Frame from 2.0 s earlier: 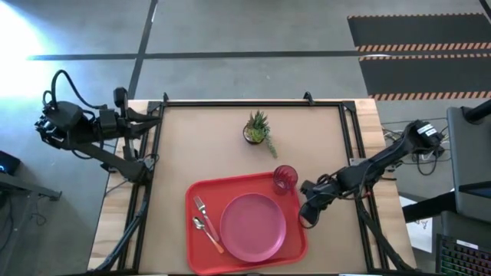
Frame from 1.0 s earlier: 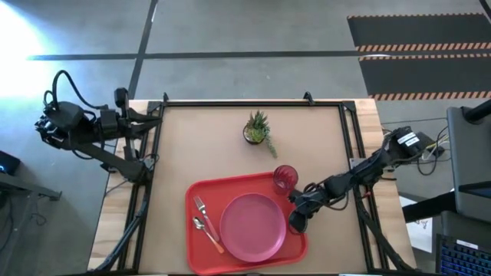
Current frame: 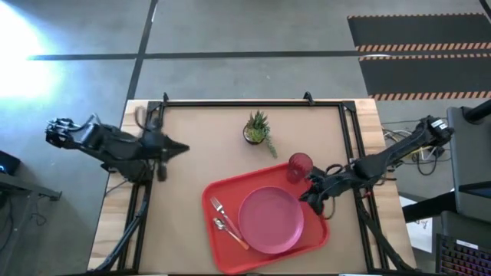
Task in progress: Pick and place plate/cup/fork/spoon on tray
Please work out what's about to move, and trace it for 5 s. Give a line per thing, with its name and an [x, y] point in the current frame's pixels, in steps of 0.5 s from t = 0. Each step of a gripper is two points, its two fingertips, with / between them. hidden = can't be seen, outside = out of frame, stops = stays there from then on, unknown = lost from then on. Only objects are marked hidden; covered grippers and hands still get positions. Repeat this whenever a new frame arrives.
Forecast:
red plastic tray: [265, 219] [265, 219] [265, 219] [264, 218] [260, 213] [253, 204] [249, 199] stops
pink round plate: [271, 219] [271, 219] [271, 219] [270, 219] [265, 215] [258, 208] [253, 204] stops
fork with pink handle: [226, 217] [226, 217] [226, 217] [226, 217] [222, 210] [217, 198] [213, 191] stops
spoon with orange handle: [230, 233] [230, 233] [230, 233] [230, 233] [225, 226] [217, 213] [212, 205] stops
robot's left gripper: [187, 146]/[187, 147] [205, 171]/[206, 171] [219, 190]/[219, 191] [214, 192]/[215, 192] [212, 181]/[212, 181] [212, 161]/[212, 161] [224, 157]/[224, 158] [214, 134]/[214, 134] [198, 125]/[198, 126] [204, 128]/[204, 129] [203, 127]/[203, 128]
robot's right gripper: [300, 201]/[300, 200] [323, 170]/[323, 170] [324, 160]/[324, 160] [327, 158]/[327, 158] [327, 158]/[327, 158] [327, 158]/[327, 158] [326, 159]/[326, 159] [299, 187]/[299, 187] [278, 224]/[278, 224] [272, 224]/[272, 224] [272, 216]/[272, 216]

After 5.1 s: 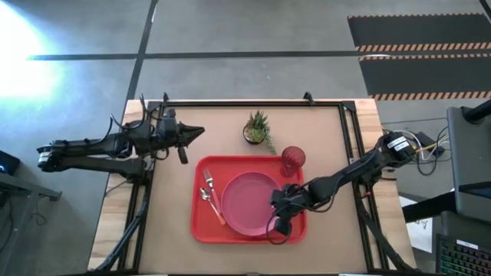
robot's left gripper: [203, 128]/[203, 128] [203, 128]/[203, 128] [203, 128]/[203, 128] [203, 128]/[203, 128] [208, 148]/[208, 148] [211, 168]/[211, 168] [213, 177]/[213, 177] [208, 176]/[208, 176] [212, 179]/[212, 179] [222, 179]/[222, 179] [219, 198]/[219, 198]
robot's right gripper: [272, 216]/[272, 216] [273, 215]/[273, 215] [277, 217]/[277, 217] [284, 224]/[284, 224] [276, 199]/[276, 199] [308, 165]/[308, 165] stops

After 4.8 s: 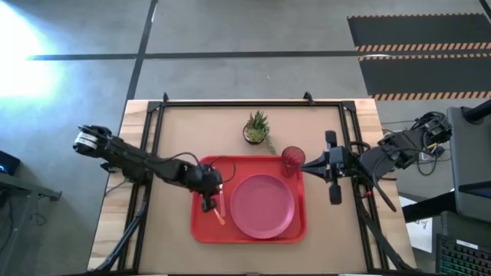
spoon with orange handle: [212, 205] [212, 205] [212, 205] [212, 205] [212, 205] [207, 208] [202, 212] stops
robot's left gripper: [222, 193]/[222, 193] [220, 199]/[220, 199] [228, 202]/[228, 202] [220, 214]/[220, 214] [221, 211]/[221, 211] [218, 215]/[218, 215] [214, 215]/[214, 215] [222, 193]/[222, 193] [222, 189]/[222, 189] [224, 194]/[224, 194] [221, 205]/[221, 205]

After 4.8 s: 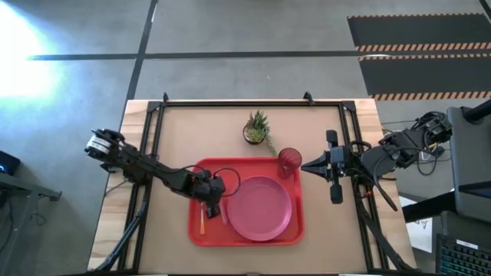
fork with pink handle: [220, 202] [219, 206] [219, 207] [217, 208] [214, 209] [210, 209] stops
robot's left gripper: [223, 199]/[223, 199] [220, 211]/[220, 211] [223, 208]/[223, 208] [226, 212]/[226, 212] [219, 215]/[219, 215] [225, 202]/[225, 202] [206, 156]/[206, 156] [179, 138]/[179, 138] [171, 139]/[171, 139] [179, 159]/[179, 159] [186, 159]/[186, 159]
robot's right gripper: [307, 167]/[307, 167] [307, 167]/[307, 167] [307, 167]/[307, 167] [306, 167]/[306, 167] [306, 167]/[306, 167] [306, 169]/[306, 168] [326, 157]/[326, 157] [353, 142]/[353, 142] [352, 149]/[352, 149] [339, 166]/[339, 166] [330, 175]/[330, 175]

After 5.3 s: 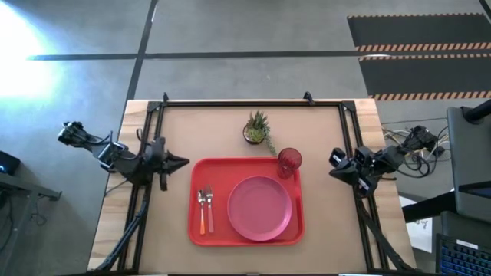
robot's left gripper: [190, 161]/[190, 161] [178, 175]/[178, 175] [171, 186]/[171, 186] [176, 189]/[176, 189] [179, 188]/[179, 188] [175, 196]/[175, 196] [176, 199]/[176, 199] [187, 197]/[187, 197] [192, 187]/[192, 187] [192, 186]/[192, 186] [196, 174]/[196, 174]
robot's right gripper: [329, 177]/[329, 177] [332, 175]/[332, 175] [332, 176]/[332, 176] [333, 175]/[333, 175] [333, 173]/[333, 173] [330, 176]/[330, 176] [325, 174]/[325, 174] [324, 181]/[324, 181] [323, 179]/[323, 179] [321, 182]/[321, 182] [318, 168]/[318, 168]

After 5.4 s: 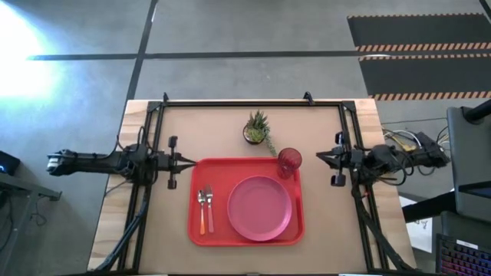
robot's left gripper: [198, 165]/[198, 165] [198, 171]/[198, 171] [196, 175]/[196, 175] stops
robot's right gripper: [315, 157]/[315, 157] [310, 166]/[310, 166] [311, 171]/[311, 171] stops

